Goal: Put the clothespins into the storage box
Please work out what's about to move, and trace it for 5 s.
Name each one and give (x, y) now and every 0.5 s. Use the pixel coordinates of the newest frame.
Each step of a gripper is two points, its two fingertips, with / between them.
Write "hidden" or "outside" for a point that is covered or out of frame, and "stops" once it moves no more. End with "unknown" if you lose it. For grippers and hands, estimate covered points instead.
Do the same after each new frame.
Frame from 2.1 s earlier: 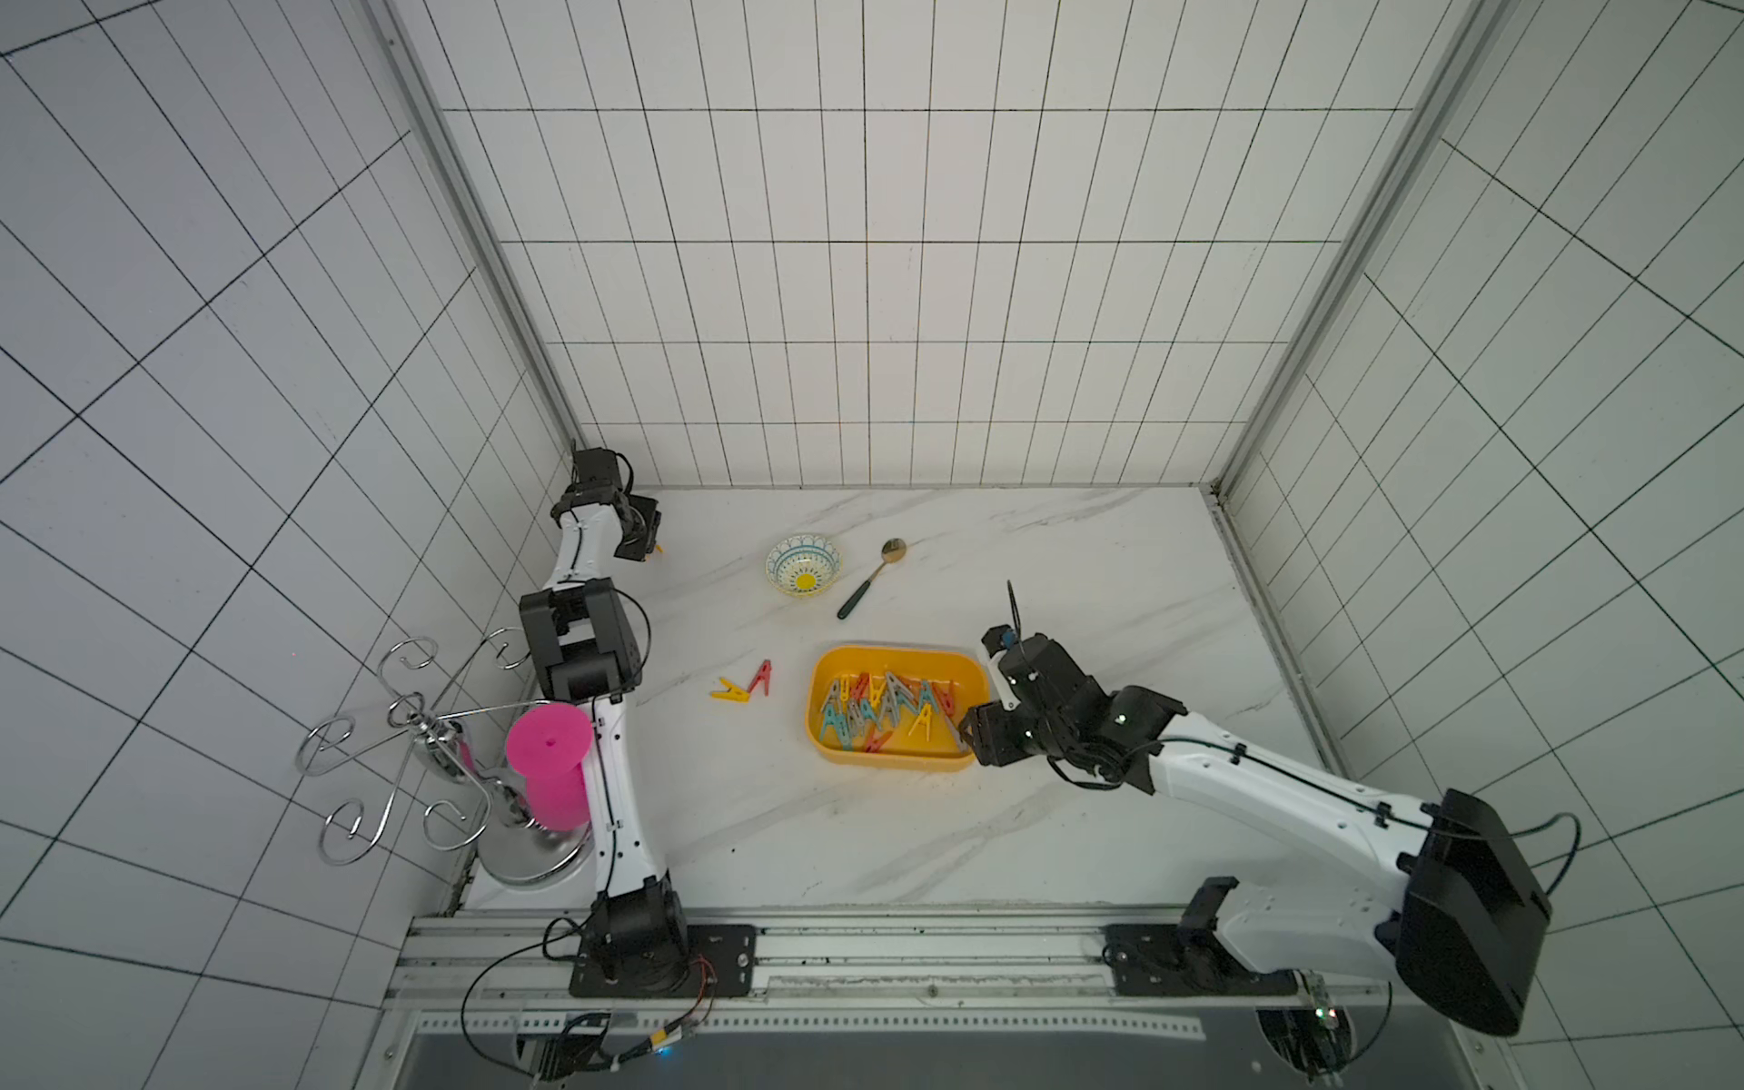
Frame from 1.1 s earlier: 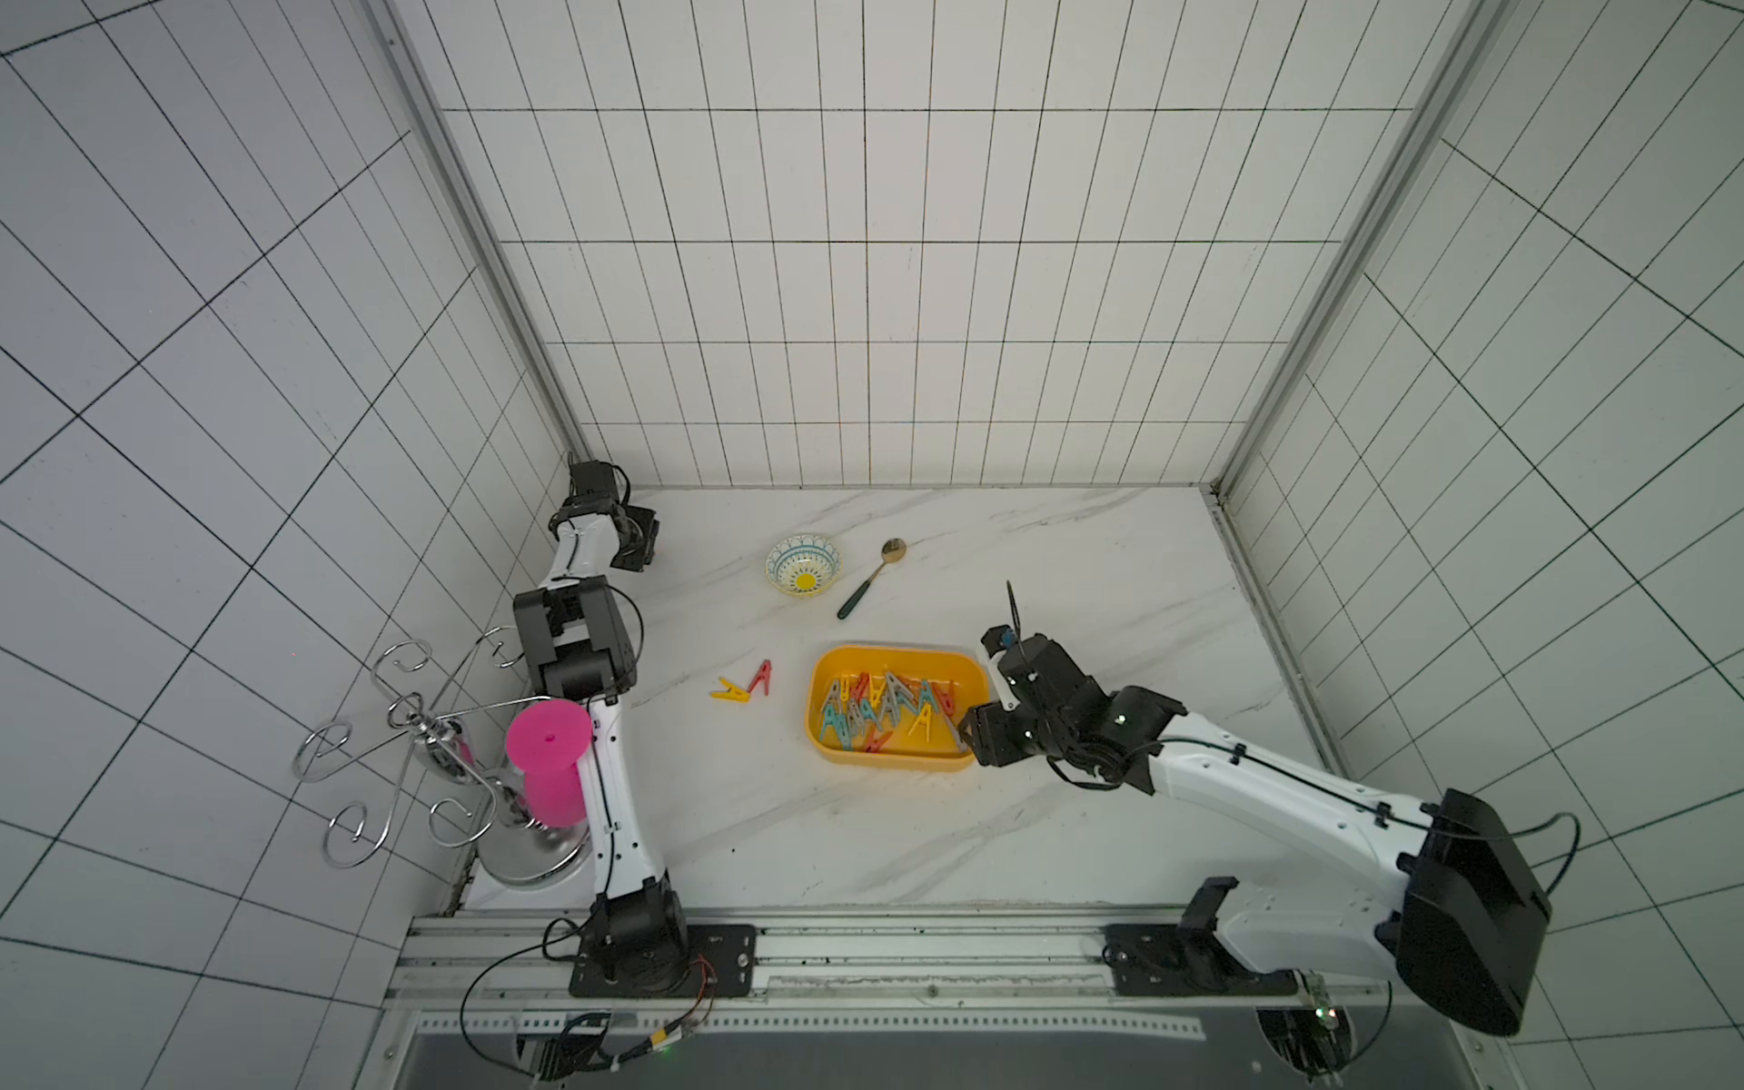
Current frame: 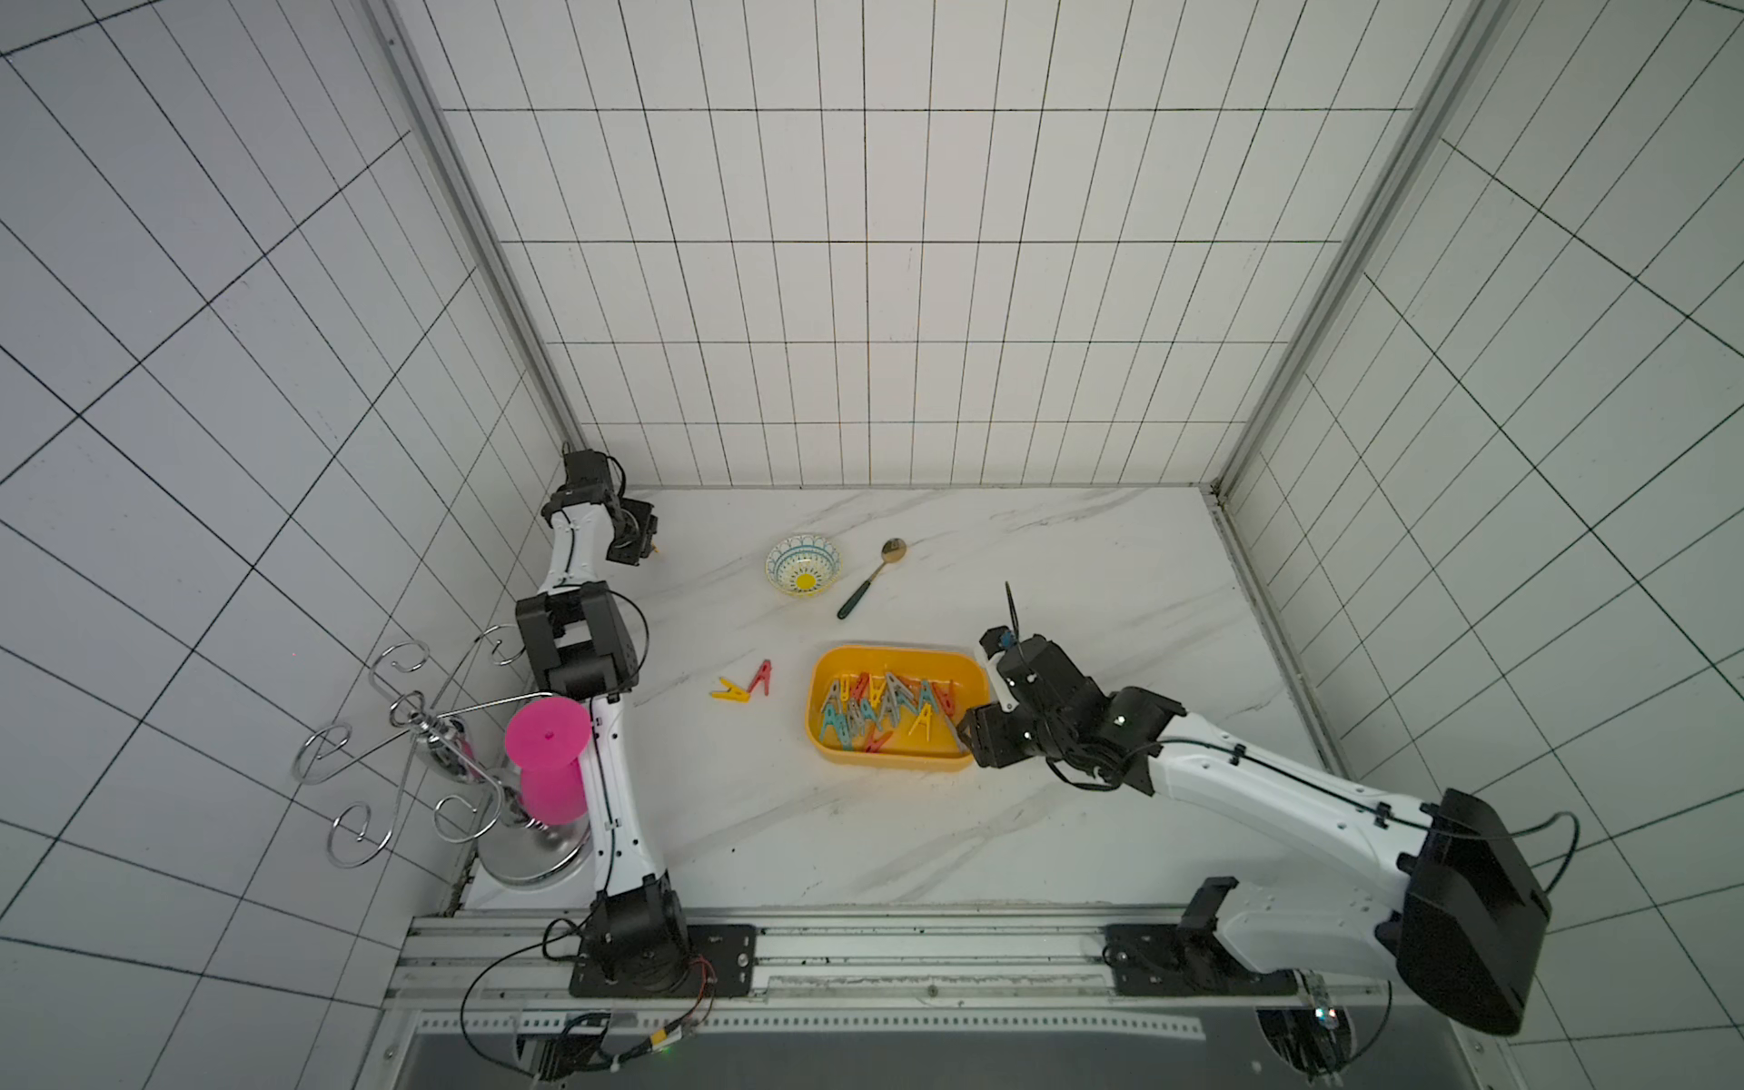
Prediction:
robot's left gripper: (653, 546)/(656, 532) (656, 552)/(660, 540) (661, 549)/(662, 544) (664, 549)/(665, 546) (675, 556)/(675, 554) (708, 563)/(709, 562) (728, 560)/(729, 559) (743, 567)/(744, 566) (760, 559)/(761, 558) (772, 545)/(773, 544) (818, 554)/(819, 553)

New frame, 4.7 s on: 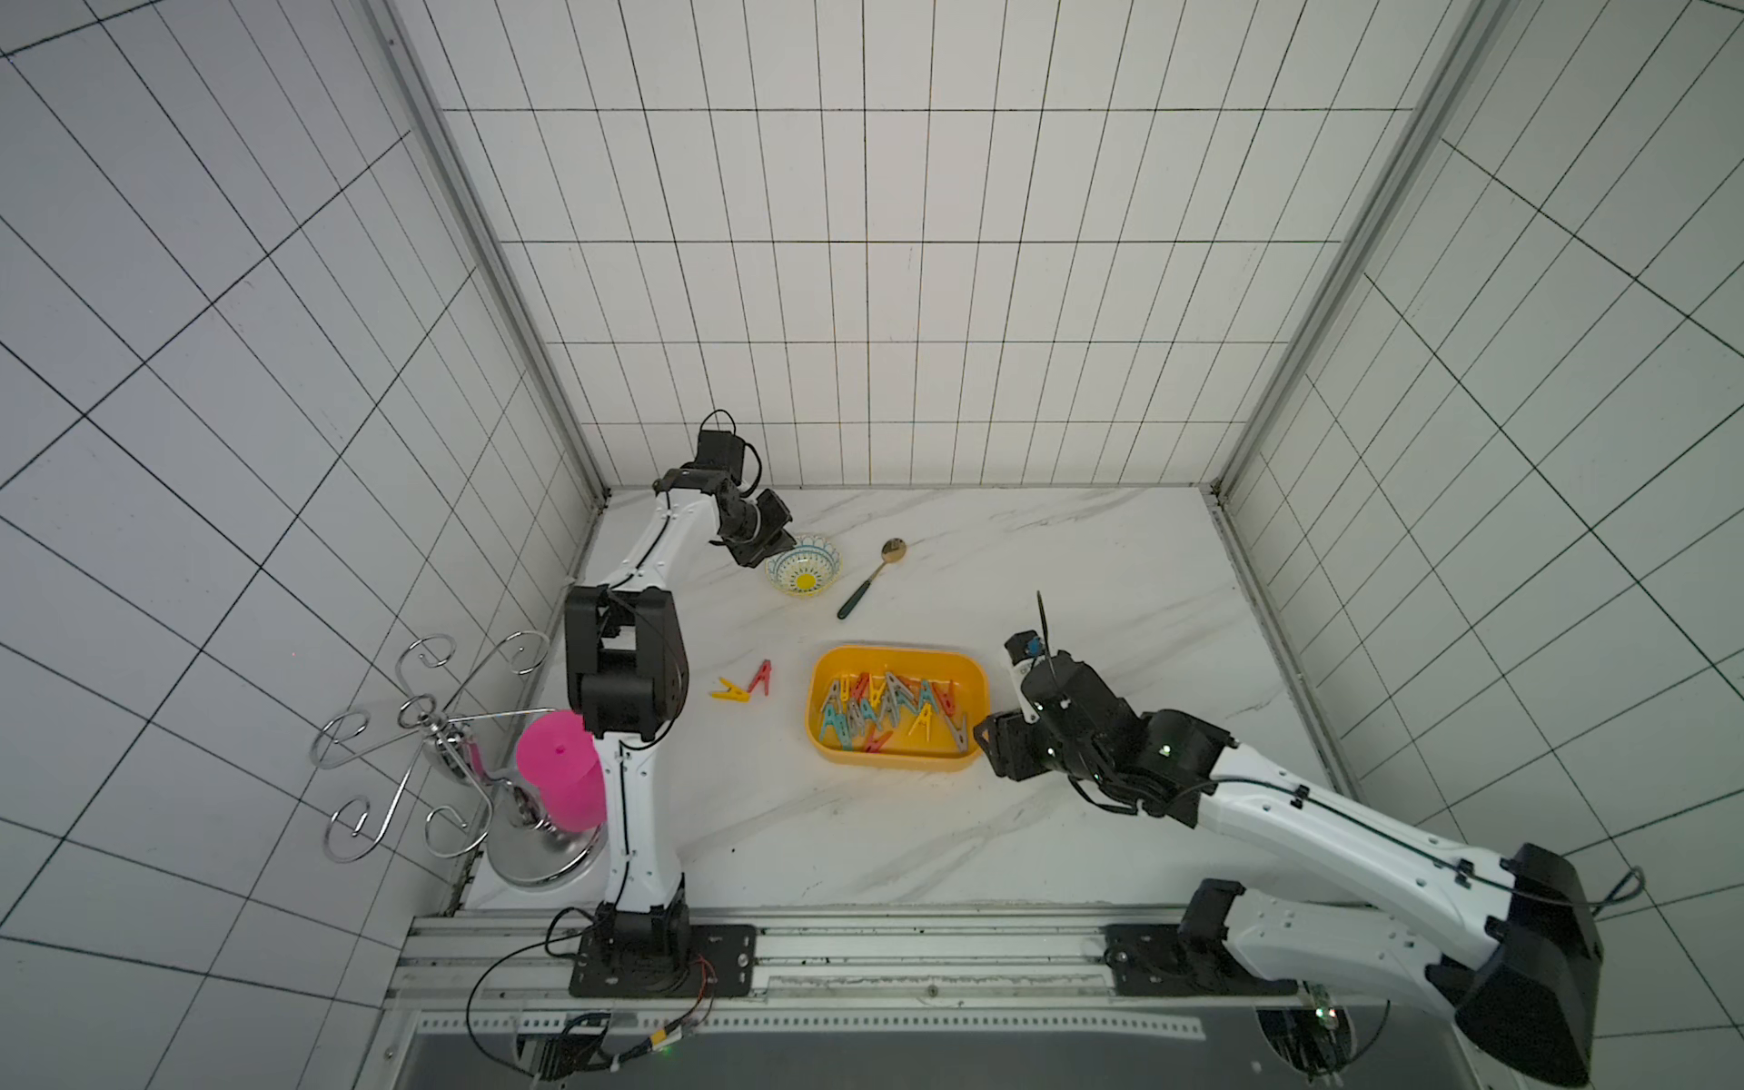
robot's left gripper: (795, 543)/(796, 543) (818, 554)/(819, 553) (849, 586)/(850, 585) (910, 686)/(911, 686) (872, 707)/(888, 706) (801, 653)/(828, 648) (754, 677)/(777, 672) (760, 688)/(778, 683) (777, 682)/(780, 681) (873, 680)/(877, 680) (858, 711)/(886, 713)
robot's right gripper: (976, 734)/(1015, 723) (984, 736)/(1024, 726) (992, 738)/(1033, 728) (1018, 738)/(1062, 729) (1027, 739)/(1072, 730) (1024, 739)/(1069, 728) (1020, 738)/(1065, 728) (1024, 736)/(1069, 727) (1026, 742)/(1071, 733) (1033, 738)/(1078, 732) (1038, 732)/(1083, 728)

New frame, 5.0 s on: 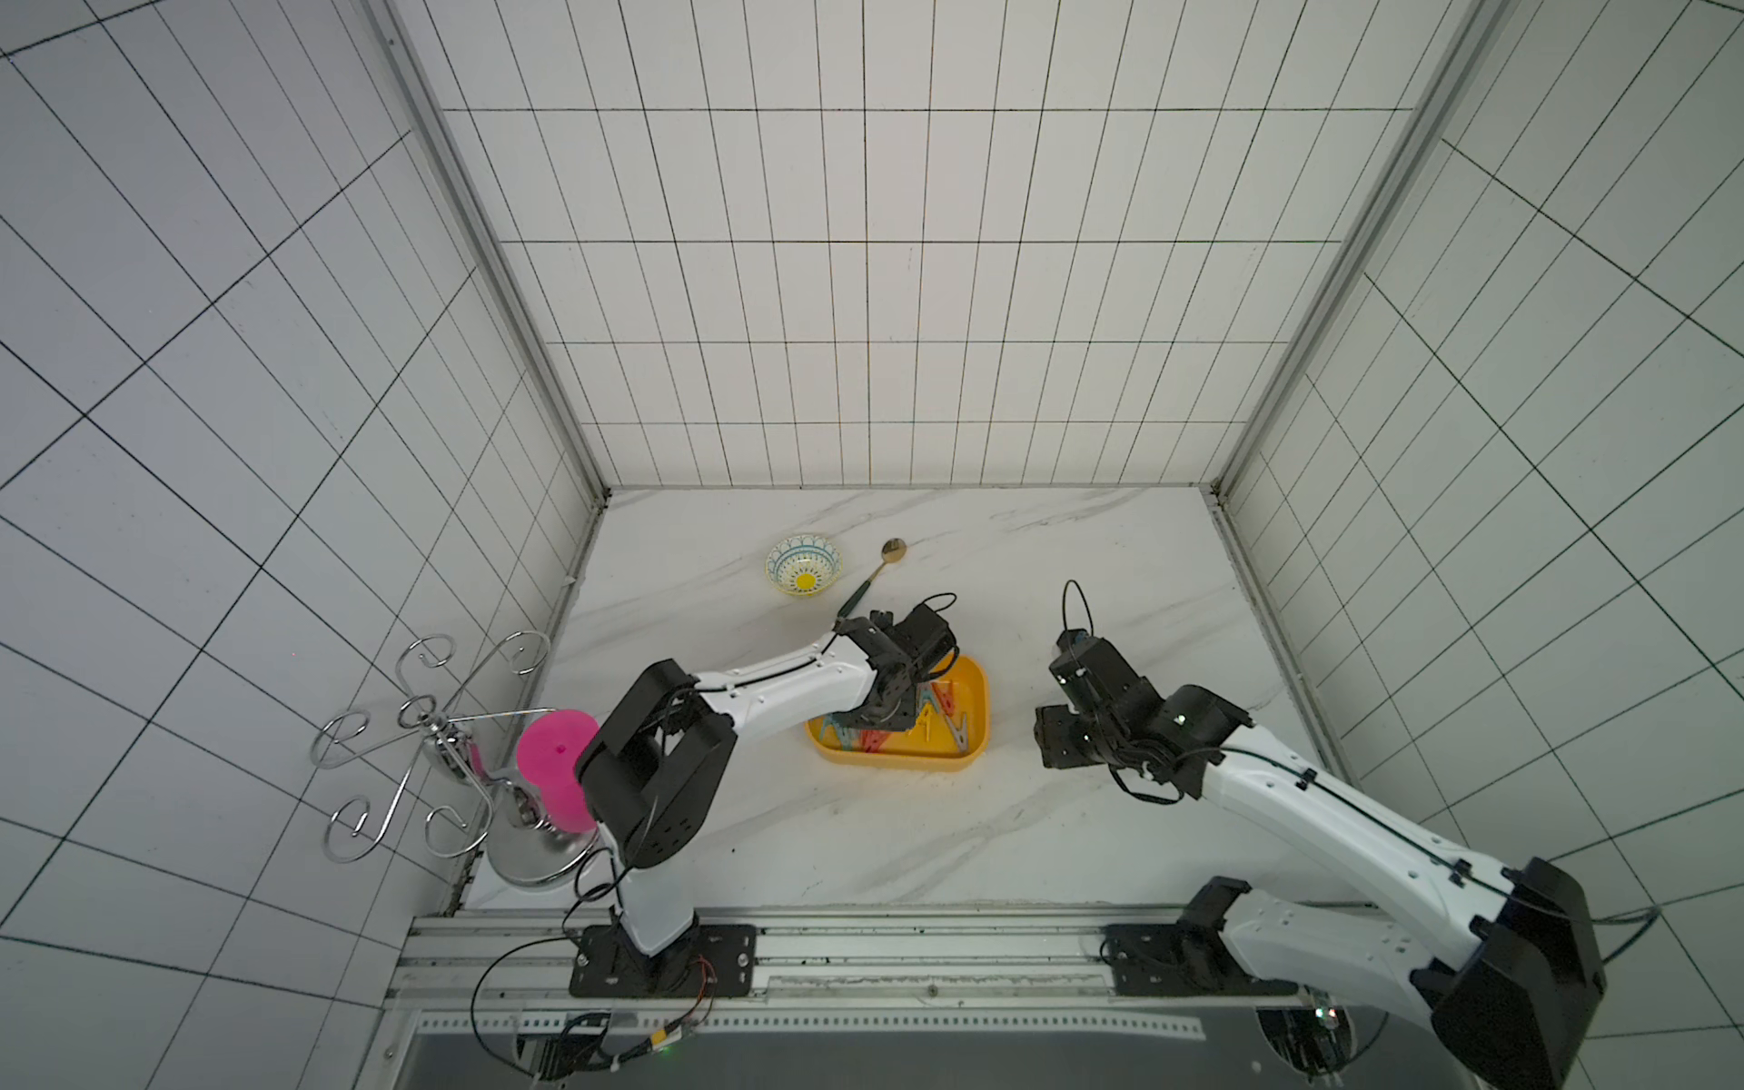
yellow clothespin: hidden hidden hidden (736, 695) hidden hidden (861, 698) stops
robot's left gripper: (858, 711)/(886, 713) (734, 695)/(767, 677) (716, 710)/(745, 689) (724, 697)/(738, 687) (800, 653)/(814, 647) (882, 702)/(903, 700) (835, 627)/(900, 616) (739, 610)/(803, 602) (689, 615)/(752, 610) (643, 618)/(706, 602) (659, 626)/(721, 613)
robot's right gripper: (1038, 732)/(1083, 728) (1024, 724)/(1067, 717) (1004, 721)/(1045, 712) (998, 720)/(1038, 711) (1014, 730)/(1055, 726) (1042, 727)/(1085, 729) (1078, 719)/(1124, 728) (1122, 664)/(1192, 688) (1113, 640)/(1178, 667) (1113, 634)/(1177, 659) (1129, 620)/(1190, 647)

